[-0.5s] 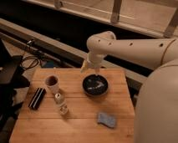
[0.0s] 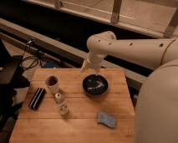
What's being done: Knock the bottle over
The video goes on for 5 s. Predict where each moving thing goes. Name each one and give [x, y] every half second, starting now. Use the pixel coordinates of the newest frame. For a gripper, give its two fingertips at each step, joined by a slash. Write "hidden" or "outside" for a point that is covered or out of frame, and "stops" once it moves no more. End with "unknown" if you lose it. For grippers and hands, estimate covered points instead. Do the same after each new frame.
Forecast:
robot's right gripper: [81, 72]/[96, 74] [81, 72]/[96, 74] [81, 72]/[96, 74] [81, 72]/[96, 74] [79, 74]/[95, 75] [77, 76]/[93, 76] [76, 77]/[92, 77] [75, 79]/[89, 78] [77, 85]/[79, 84] [73, 94]/[74, 94] [66, 102]/[67, 101]

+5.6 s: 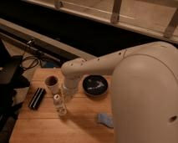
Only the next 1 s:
clear plastic bottle with white cap: [60, 105] [58, 106] [45, 120]
robot's right gripper: [65, 101]/[67, 101] [62, 101]/[63, 101] [46, 102]/[49, 101]

